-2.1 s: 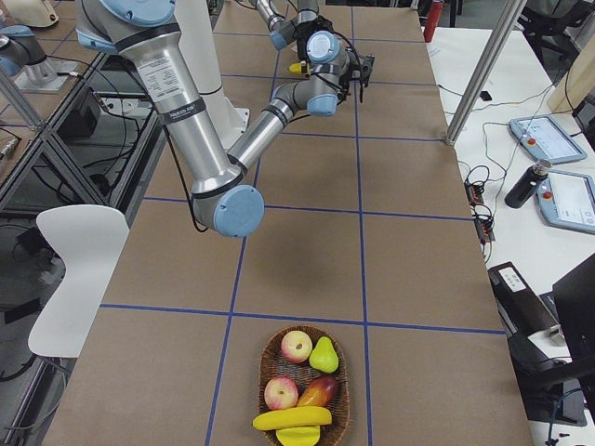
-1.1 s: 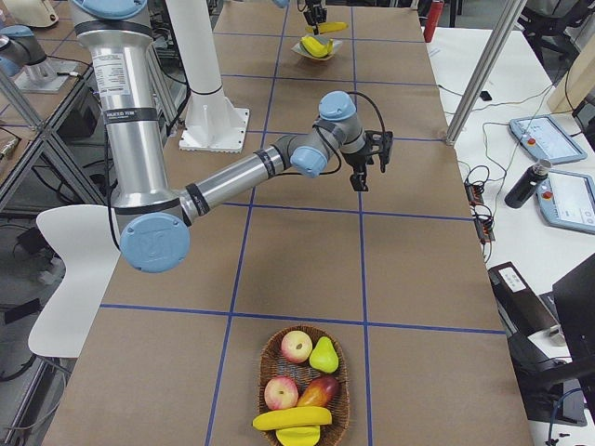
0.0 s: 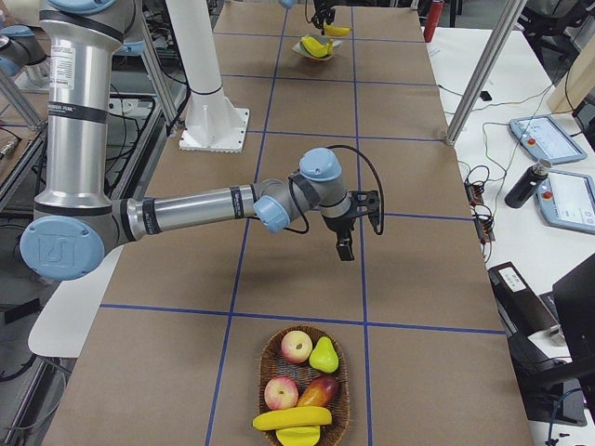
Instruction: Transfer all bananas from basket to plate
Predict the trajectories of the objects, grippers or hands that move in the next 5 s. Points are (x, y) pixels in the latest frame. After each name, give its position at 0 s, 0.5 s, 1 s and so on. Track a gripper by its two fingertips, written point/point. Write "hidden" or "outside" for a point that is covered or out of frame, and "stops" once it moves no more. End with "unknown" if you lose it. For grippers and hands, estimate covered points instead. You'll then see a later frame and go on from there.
yellow banana: (292, 417) (292, 417) (292, 417) (292, 417) (292, 417) (292, 417) (298, 415) (306, 413) (329, 378) (355, 337) (374, 251)
yellow banana: (333, 31) (321, 42) stops
robot's left gripper: (327, 36)/(322, 39) (328, 36)/(316, 42) (336, 31)/(322, 36) (342, 27)/(329, 33) (343, 27)/(329, 33) (343, 27)/(329, 32) (343, 26)/(329, 32) (343, 26)/(329, 32) (343, 26)/(330, 32) (349, 26)/(338, 32) (350, 45)/(339, 48)
robot's right gripper: (351, 232)/(351, 259) (349, 239)/(350, 267) (347, 262)/(349, 292) (328, 330)/(335, 366) (316, 377)/(321, 418) (303, 395)/(304, 436) (303, 410)/(303, 429) (314, 403)/(315, 421) (335, 393)/(338, 412) (363, 331)/(363, 348) (379, 243)/(379, 257)

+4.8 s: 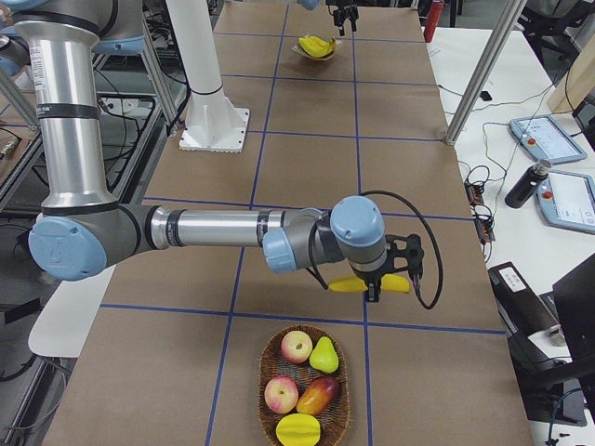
yellow banana: (369, 283) (372, 215) (362, 165) (352, 116) (345, 84) (339, 75) (334, 66) (329, 57) (324, 47) (321, 40) (321, 36)
robot's left gripper: (352, 35)/(341, 40) (343, 61)/(331, 61) (332, 70)/(322, 67) (326, 70)/(315, 65) (315, 69)/(304, 62) (314, 70)/(304, 62) (313, 70)/(304, 63) (310, 71)/(306, 67) (310, 69)/(306, 66) (313, 59)/(309, 58) (314, 44)/(309, 45)
robot's right gripper: (376, 275)/(376, 291) (384, 199)/(383, 212) (381, 136)/(378, 147) (356, 97)/(352, 107) (339, 74)/(336, 84) (330, 63)/(327, 73) (327, 59)/(324, 69) (329, 53)/(326, 67) (342, 57)/(337, 82) (360, 109)/(351, 131) (364, 160)/(357, 181)

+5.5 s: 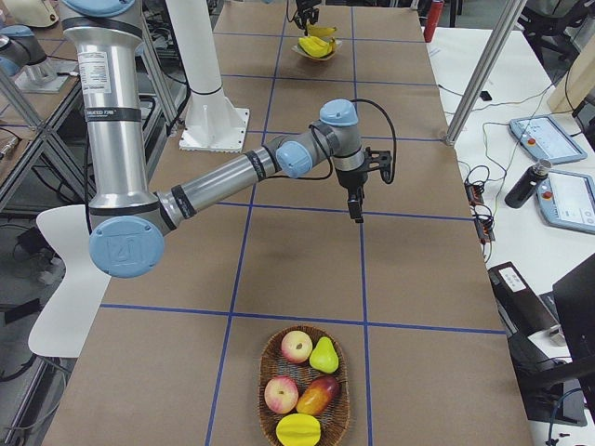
yellow banana: (320, 31) (315, 37) (310, 44) stops
robot's left gripper: (311, 37)/(306, 40) (305, 46)/(298, 48) (306, 47)/(296, 51) (317, 40)/(302, 45) (336, 16)/(325, 23) outside/(331, 2) outside outside outside outside outside
robot's right gripper: (361, 199)/(360, 222) (361, 207)/(361, 230) (362, 207)/(362, 230) (363, 207)/(362, 230) (359, 215)/(358, 238) (354, 228)/(355, 253) (331, 265)/(335, 295) (314, 294)/(316, 328) (312, 295)/(312, 330) (307, 291)/(305, 325) (309, 290)/(303, 324)

